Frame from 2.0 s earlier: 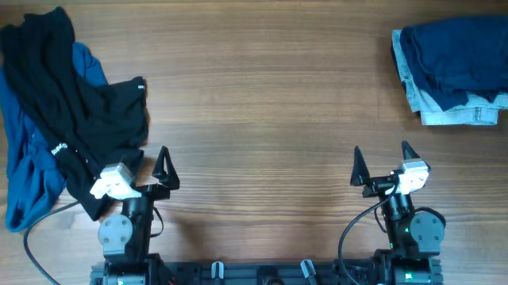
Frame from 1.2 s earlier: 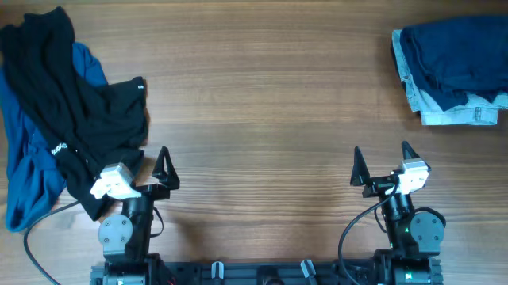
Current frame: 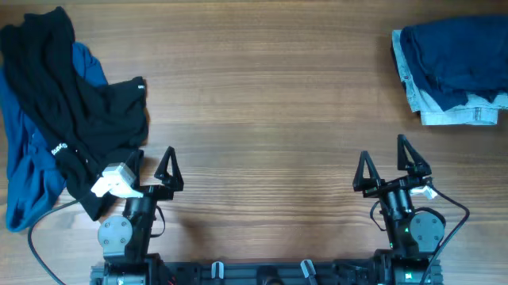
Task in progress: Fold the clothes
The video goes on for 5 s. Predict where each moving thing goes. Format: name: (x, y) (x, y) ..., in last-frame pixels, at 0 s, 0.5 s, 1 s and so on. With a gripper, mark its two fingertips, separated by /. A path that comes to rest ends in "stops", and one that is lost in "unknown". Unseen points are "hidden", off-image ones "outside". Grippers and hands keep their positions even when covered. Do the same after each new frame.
black T-shirt with white logo: (77, 108) (77, 108) (77, 108) (77, 108) (77, 108) (98, 99) (196, 65) (252, 67) (254, 67) (253, 74) (253, 74)
robot's left gripper: (136, 152)/(170, 148) (127, 133)/(167, 137) (127, 81)/(168, 75) (125, 125)/(163, 115) (109, 161)/(137, 146) (136, 142)/(136, 142) (265, 11)/(266, 11) (293, 26)/(293, 27) (308, 26)/(308, 26) (255, 21)/(292, 26) (156, 31)/(193, 35)
robot's right gripper: (397, 136)/(364, 152) (395, 134)/(411, 123) (346, 58)/(381, 59) (335, 89)/(364, 97) (334, 92)/(360, 97) (335, 92)/(358, 96) (346, 79)/(366, 88) (359, 78)/(377, 85) (357, 75)/(375, 81) (373, 71)/(397, 77) (273, 99)/(303, 97)

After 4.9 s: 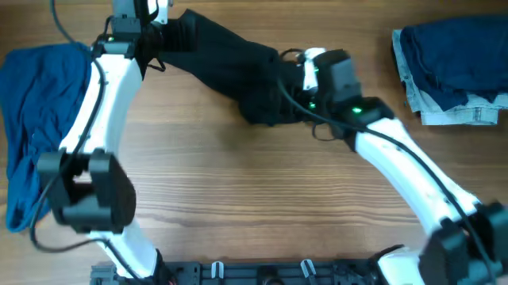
black T-shirt with white logo: (253, 74) (253, 74) (257, 75) (260, 77) (264, 79) (245, 105) stops
robot's left gripper: (160, 25)/(198, 29) (128, 47)/(163, 47) (122, 60)/(154, 58) (162, 79)/(190, 75) (194, 79)/(194, 79) (153, 82)/(153, 82) (148, 89)/(154, 88) (144, 107)/(164, 102) (139, 96)/(160, 91) (146, 98)/(161, 95) (154, 98)/(154, 98)
robot's right gripper: (274, 94)/(305, 91) (263, 120)/(286, 117) (276, 118)/(276, 118) (327, 96)/(327, 96) (327, 94)/(327, 94) (333, 100)/(333, 100) (329, 93)/(330, 93) (328, 87)/(328, 87) stops

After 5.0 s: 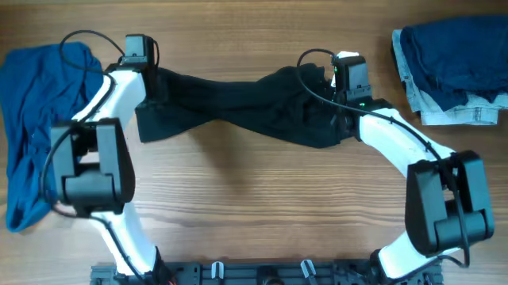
black T-shirt with white logo: (243, 105) (226, 88) (258, 171) (285, 162) (262, 115) (252, 99) (254, 100) (255, 101) (255, 101) (256, 103) (261, 111)
robot's left gripper: (154, 98)/(154, 98) (104, 47)/(104, 47) (30, 106)/(30, 106) (60, 111)/(61, 111) (119, 34)/(119, 34) (154, 15)/(155, 15) (138, 44)/(173, 33) (131, 125)/(170, 108) (150, 161)/(181, 142) (150, 159)/(181, 139) (146, 172)/(178, 153)
robot's right gripper: (328, 87)/(328, 87) (372, 74)/(373, 74) (501, 116)/(502, 116) (502, 120)/(502, 120) (386, 24)/(387, 24) (332, 8)/(332, 8) (314, 23)/(353, 21) (333, 119)/(368, 127) (317, 185)/(333, 192) (333, 197)/(333, 197) (347, 199)/(353, 202)

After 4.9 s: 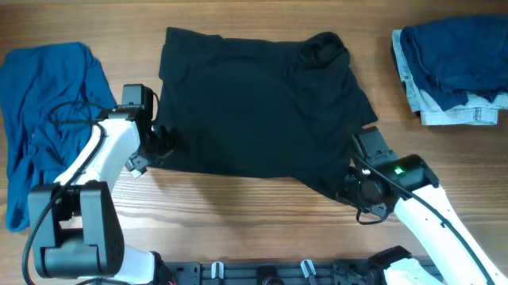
robot's left gripper: (147, 167)/(179, 148) (144, 179)/(176, 163) (166, 169)/(166, 169) (163, 182)/(163, 182) (133, 163)/(161, 143) (137, 154)/(164, 135) stops
robot's right gripper: (352, 198)/(352, 198) (316, 142)/(347, 154) (313, 107)/(342, 110) (322, 102)/(350, 106) (331, 63)/(360, 66) (309, 40)/(331, 47) (304, 34)/(323, 43) (306, 58)/(319, 64) (313, 41)/(314, 41) (319, 29)/(336, 34) (311, 62)/(318, 64)

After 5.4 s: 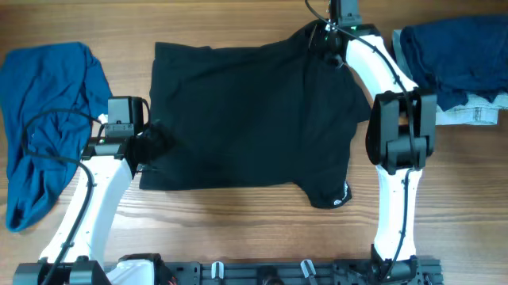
black T-shirt with white logo: (256, 115) (258, 113) (260, 111) (261, 109) (262, 108) (262, 107) (262, 107) (262, 107) (262, 114) (262, 122) (261, 124)
robot's left gripper: (138, 158)/(166, 138) (138, 158)/(166, 137) (130, 169)/(164, 145) (144, 199)/(173, 171) (167, 194)/(168, 169) (173, 199)/(177, 171) (147, 197)/(155, 168) (135, 193)/(146, 159) (146, 199)/(158, 166) (153, 180)/(154, 180) (146, 184)/(146, 184)
robot's right gripper: (317, 43)/(318, 43) (339, 27)/(377, 39) (350, 72)/(392, 90) (334, 173)/(363, 199) (326, 171)/(348, 197) (326, 175)/(348, 199) (324, 172)/(348, 192) (325, 173)/(348, 193) (325, 173)/(348, 193) (337, 187)/(337, 187) (351, 193)/(351, 193)

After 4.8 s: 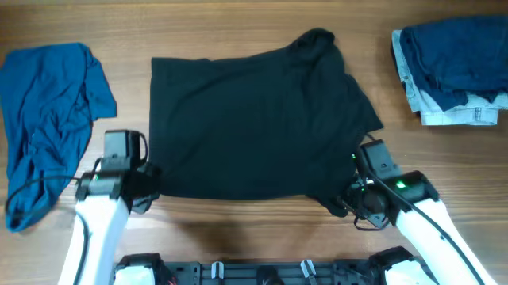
black T-shirt with white logo: (262, 126) (260, 119) (259, 109) stops
robot's left gripper: (152, 185)/(152, 184) (142, 163)/(142, 163) (139, 138)/(139, 138) (134, 147)/(149, 114) (114, 75)/(147, 51) (136, 55)/(169, 45) (148, 60)/(168, 57) (162, 63)/(162, 63) stops
robot's right gripper: (349, 204)/(350, 204) (340, 163)/(340, 163) (344, 135)/(344, 135) (328, 120)/(355, 137) (330, 54)/(365, 59) (312, 40)/(343, 40) (313, 40)/(342, 40) (313, 39)/(339, 39) (310, 49)/(329, 57) (313, 48)/(323, 53) (318, 52)/(319, 52)

